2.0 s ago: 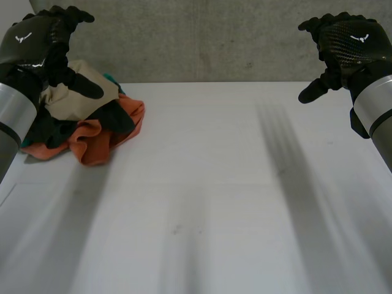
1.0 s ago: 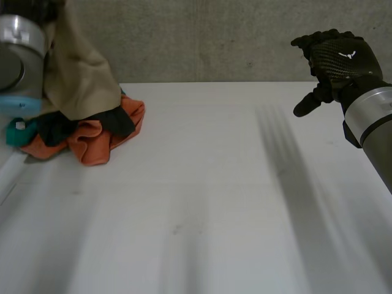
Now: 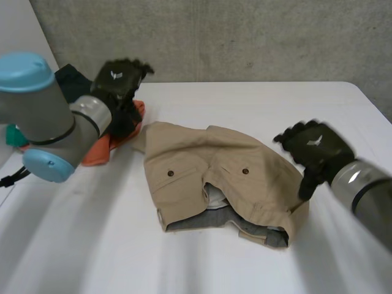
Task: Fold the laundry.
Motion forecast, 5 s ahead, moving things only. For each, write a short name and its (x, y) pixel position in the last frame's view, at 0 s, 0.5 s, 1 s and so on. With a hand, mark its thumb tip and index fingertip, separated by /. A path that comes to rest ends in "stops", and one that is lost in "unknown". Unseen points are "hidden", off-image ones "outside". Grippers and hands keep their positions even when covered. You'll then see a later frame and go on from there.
khaki shorts: (224, 181) (217, 176) (245, 158) (242, 168) (241, 158) (235, 150) (225, 165) (221, 179) (221, 183) (223, 177) (234, 149)
left robot hand: (138, 119)/(153, 72) (156, 130)/(167, 112) (184, 171)/(198, 146) (161, 209)/(180, 153) (167, 185)/(181, 147) (167, 104)/(176, 79) (160, 89)/(165, 61) (142, 101)/(150, 54) (140, 246)/(161, 200) (156, 235)/(167, 210) (144, 177)/(158, 155)
right robot hand: (303, 198)/(274, 140) (274, 196)/(265, 164) (282, 89)/(276, 63) (309, 153)/(293, 98) (305, 179)/(285, 138) (320, 112)/(309, 82) (299, 107)/(293, 80) (294, 120)/(278, 77) (308, 214)/(279, 175) (308, 221)/(289, 199) (333, 162)/(318, 143)

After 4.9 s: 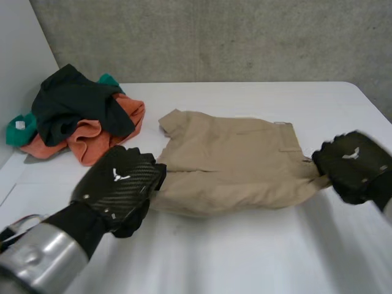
khaki shorts: (233, 164) (240, 90) (236, 28) (234, 151) (233, 173) (236, 157) (236, 158) (260, 166) (247, 173) (243, 175) (244, 176)
left robot hand: (149, 200)/(163, 174) (126, 89)/(137, 77) (110, 0)/(119, 0) (136, 186)/(150, 172) (165, 175)/(181, 152) (183, 121)/(203, 79) (183, 153)/(206, 97) (169, 155)/(190, 93) (198, 121)/(220, 52) (211, 169)/(224, 113) (211, 168)/(234, 111)
right robot hand: (331, 182)/(316, 160) (341, 81)/(328, 71) (336, 5)/(328, 0) (330, 163)/(308, 148) (310, 168)/(293, 147) (305, 142)/(291, 103) (314, 173)/(306, 147) (293, 156)/(272, 132) (276, 141)/(258, 82) (280, 170)/(264, 121) (296, 179)/(282, 131)

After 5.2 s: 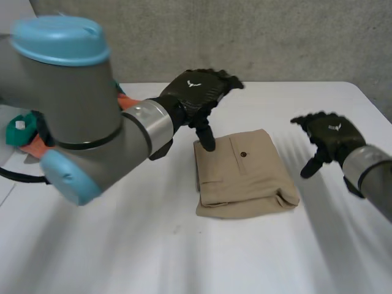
khaki shorts: (244, 176) (265, 165) (332, 140) (373, 126) (375, 130) stops
dark shorts: (80, 107) (80, 107) (80, 107) (80, 107) (80, 107) (157, 156) (254, 217) (253, 211) (251, 205) (233, 190) (234, 199)
left robot hand: (211, 149)/(243, 86) (230, 192)/(292, 123) (234, 186)/(296, 114) (194, 162)/(241, 102) (90, 111)/(100, 83) (143, 136)/(153, 114) (236, 181)/(254, 157) (213, 179)/(228, 152) (191, 178)/(203, 147) (174, 118)/(186, 85) (145, 142)/(161, 92)
right robot hand: (304, 175)/(292, 121) (287, 171)/(279, 152) outside outside (285, 184)/(253, 129) (307, 175)/(282, 117) (334, 164)/(319, 102) (304, 162)/(290, 123) (274, 160)/(260, 144) (298, 155)/(282, 129) (299, 143)/(274, 93)

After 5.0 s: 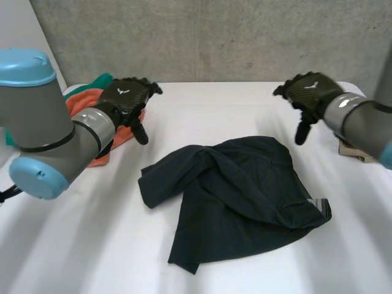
dark shorts: (234, 199) (240, 187) (239, 148) (211, 0) (202, 136) (208, 140) (214, 155) (220, 170) (228, 161) (229, 159) (230, 162)
left robot hand: (145, 142)/(161, 92) (160, 155)/(173, 118) (162, 138)/(173, 115) (113, 0)/(123, 0) (149, 175)/(163, 152) (143, 186)/(157, 154) (150, 159)/(164, 133) (157, 133)/(171, 112) (169, 117)/(186, 80) (167, 132)/(190, 84) (179, 141)/(203, 94)
right robot hand: (299, 143)/(274, 93) (271, 109)/(249, 79) (260, 69)/(241, 57) (318, 0)/(306, 0) (270, 159)/(257, 135) (270, 178)/(256, 156) (280, 168)/(265, 147) (291, 158)/(275, 138) (297, 131)/(284, 96) (300, 159)/(291, 126) (295, 169)/(287, 139)

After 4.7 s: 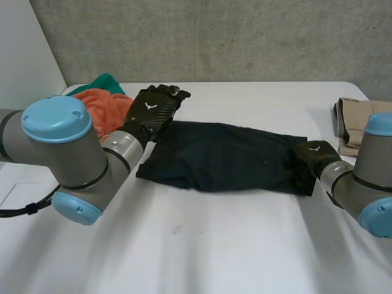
dark shorts: (228, 158) (232, 164) (236, 171) (237, 173) (236, 173) (234, 160) (314, 106) (369, 101) (371, 127) stops
orange towel: (89, 127) (89, 127) (89, 127) (89, 127) (89, 127) (89, 127) (89, 127) (89, 127) (89, 127) (89, 127) (95, 115)
left robot hand: (165, 141)/(189, 95) (188, 140)/(213, 93) (212, 140)/(237, 92) (208, 159)/(226, 122) (219, 158)/(253, 102) (224, 149)/(279, 83) (223, 139)/(278, 66) (227, 138)/(276, 59) (221, 104)/(253, 34) (133, 98)/(146, 47) (89, 89)/(99, 61)
right robot hand: (298, 178)/(292, 156) (292, 163)/(284, 127) (287, 149)/(276, 98) (288, 168)/(271, 118) (267, 207)/(244, 159) (250, 183)/(234, 150) outside outside outside (295, 160)/(268, 108) (297, 173)/(270, 122)

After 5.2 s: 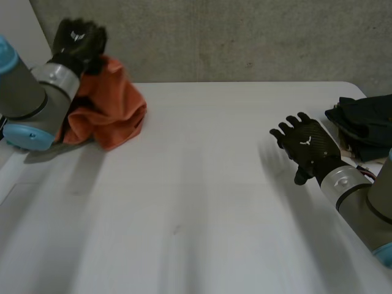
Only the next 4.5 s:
orange towel: (98, 107) (159, 138) (172, 153) (173, 152) (257, 179) (257, 180) (251, 176) (245, 171) (232, 119) (214, 93)
left robot hand: (97, 69)/(104, 49) (179, 134)/(189, 94) (136, 135)/(150, 81) (114, 139)/(132, 96) (120, 149)/(139, 101) (145, 190)/(166, 149) (162, 171)/(183, 126) (180, 152)/(200, 103) (152, 48)/(157, 24) (146, 101)/(152, 78)
right robot hand: (298, 182)/(271, 132) (304, 183)/(280, 129) (279, 193)/(257, 147) (246, 183)/(232, 156) (388, 171)/(375, 138) (317, 219)/(296, 162) (296, 151)/(275, 109) (274, 83)/(254, 55) (315, 66)/(305, 42) (303, 94)/(292, 69)

